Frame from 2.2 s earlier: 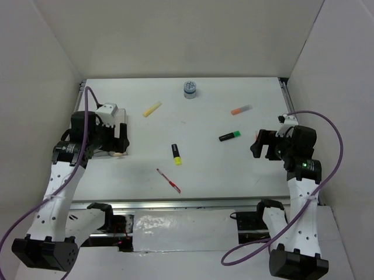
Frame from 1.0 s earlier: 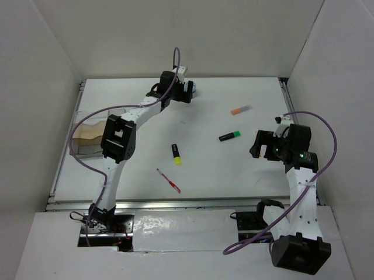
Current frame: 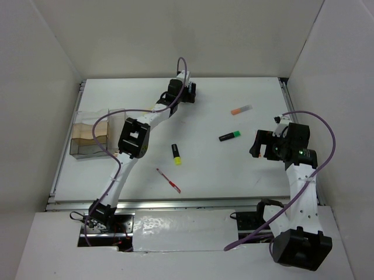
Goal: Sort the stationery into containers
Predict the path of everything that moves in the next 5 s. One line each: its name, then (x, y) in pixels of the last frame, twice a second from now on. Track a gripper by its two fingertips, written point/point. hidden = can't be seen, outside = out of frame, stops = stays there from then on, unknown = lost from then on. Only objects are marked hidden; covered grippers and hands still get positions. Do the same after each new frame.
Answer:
small round jar with blue patterned lid: (190, 90) (190, 90) (189, 90) (175, 93) (133, 91) (99, 107) (82, 113) (86, 113) (90, 117) stops
robot's left gripper: (182, 92)/(195, 94) (185, 88)/(198, 92) (184, 89)/(195, 91) (167, 88)/(178, 91) (116, 87)/(129, 87) (70, 110)/(82, 106) (72, 111)/(84, 108) (78, 108)/(89, 106) (81, 115)/(93, 113) (82, 117)/(95, 115) (82, 98)/(96, 98)

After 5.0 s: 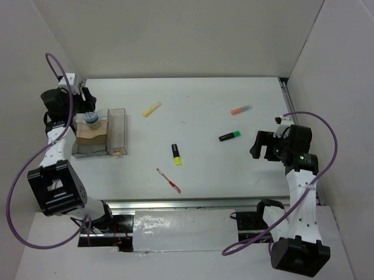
black highlighter with yellow cap: (176, 154) (176, 154) (176, 154) (176, 154) (173, 153) (146, 144) (119, 135) (93, 127) (95, 134) (96, 137) (96, 137)
robot's left gripper: (82, 98)/(96, 98) (149, 129)/(154, 142) (173, 138)/(166, 150) (181, 154)/(172, 160) (176, 154)/(173, 158) (136, 109)/(136, 115) (95, 122)/(96, 127) (94, 126)/(94, 131) (94, 127)/(94, 136) (92, 105)/(95, 117) (105, 105)/(109, 118)
robot's right gripper: (251, 150)/(270, 152) (251, 150)/(270, 152) (252, 150)/(271, 152) (253, 150)/(273, 152) (253, 149)/(273, 150) (251, 145)/(270, 144) (246, 145)/(265, 143) (243, 146)/(262, 144) (241, 138)/(256, 132) (237, 139)/(243, 130) (233, 137)/(237, 128)

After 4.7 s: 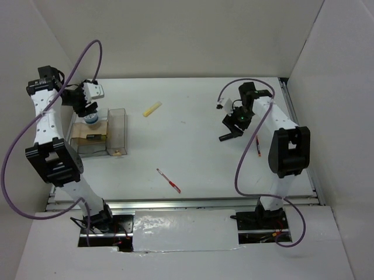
black highlighter with green cap: (230, 136) (222, 135) (215, 134) (208, 133) (191, 138) hidden (177, 145) (182, 155) (184, 159) (179, 160) (176, 160)
robot's left gripper: (94, 99)/(98, 111) (108, 107)/(112, 120) (113, 112)/(117, 124) (127, 117)/(132, 125) (143, 132)/(147, 133) (144, 127)/(146, 130) (143, 140)/(147, 148) (143, 137)/(150, 145) (148, 144)/(155, 154) (163, 153)/(167, 163) (168, 157)/(171, 166)
robot's right gripper: (234, 137)/(239, 128) (234, 140)/(237, 131) (234, 137)/(235, 133) (215, 138)/(216, 133) (195, 138)/(196, 132) (189, 155)/(188, 148) (181, 145)/(181, 139) (187, 155)/(187, 150) (190, 156)/(189, 151) (184, 157)/(182, 153) (181, 157)/(179, 152)

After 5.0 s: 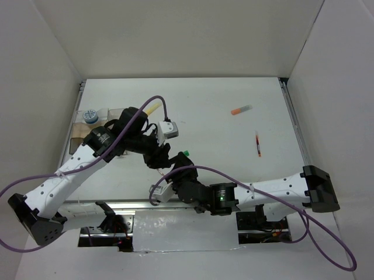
black highlighter with green cap: (176, 160) (167, 150) (138, 129) (93, 106) (79, 112) (92, 124) (92, 126) hidden hidden hidden hidden
robot's left gripper: (169, 158)/(171, 166) (172, 162)/(172, 164) (144, 137)/(146, 138) (82, 102)/(84, 103) (74, 114)/(75, 116) (90, 128)/(91, 130) (88, 127)/(88, 130) (87, 125)/(88, 132) (106, 100)/(109, 108) (143, 96)/(148, 100) (148, 99)/(154, 103)
robot's right gripper: (180, 157)/(179, 152) (179, 157)/(178, 152) (180, 159)/(179, 143) (198, 130)/(210, 109) (210, 123)/(226, 104) (210, 124)/(226, 106) (208, 126)/(224, 108) (208, 127)/(223, 108) (208, 123)/(225, 106) (212, 113)/(232, 102) (212, 115)/(231, 105)

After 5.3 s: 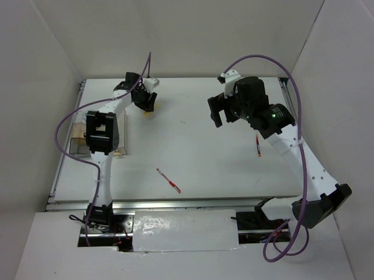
pale yellow highlighter: (152, 109) (153, 110) (145, 111) (102, 99) (84, 135) (89, 140) (87, 141) (87, 141) (88, 143) (92, 148) (93, 149)
robot's left gripper: (147, 106)/(154, 110) (153, 110)/(156, 112) (150, 113)/(154, 114) (94, 103)/(99, 100) (83, 137)/(84, 132) (89, 142)/(89, 136) (88, 142)/(87, 137) (85, 143)/(85, 138) (86, 144)/(86, 139) (86, 145)/(86, 134) (95, 90)/(109, 84)
robot's right gripper: (212, 115)/(232, 105) (213, 115)/(232, 105) (217, 115)/(237, 105) (218, 116)/(238, 106) (217, 117)/(237, 106) (217, 118)/(237, 108) (213, 118)/(232, 109) (211, 118)/(230, 110) (211, 119)/(230, 111) (211, 119)/(230, 112) (233, 112)/(253, 109)

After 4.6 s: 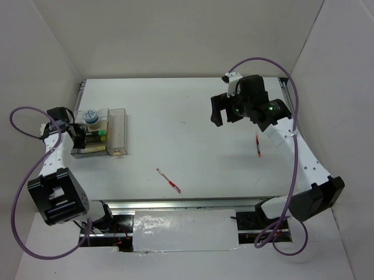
orange highlighter with clear cap: hidden hidden (241, 110) (241, 110) (242, 109) (242, 109) (242, 108) (237, 112) (230, 116) (222, 121) (221, 122)
robot's left gripper: (86, 142)/(87, 131) (104, 91)/(118, 87) (112, 107)/(128, 105) (109, 111)/(125, 109) (97, 119)/(112, 113) stops
robot's right gripper: (212, 118)/(231, 111) (237, 111)/(257, 108) (242, 101)/(259, 107) (236, 103)/(250, 112) (232, 104)/(245, 111) (235, 102)/(251, 106) (237, 107)/(252, 110) (242, 110)/(248, 110) (217, 122)/(224, 119) (217, 125)/(229, 121) (220, 126)/(228, 122)

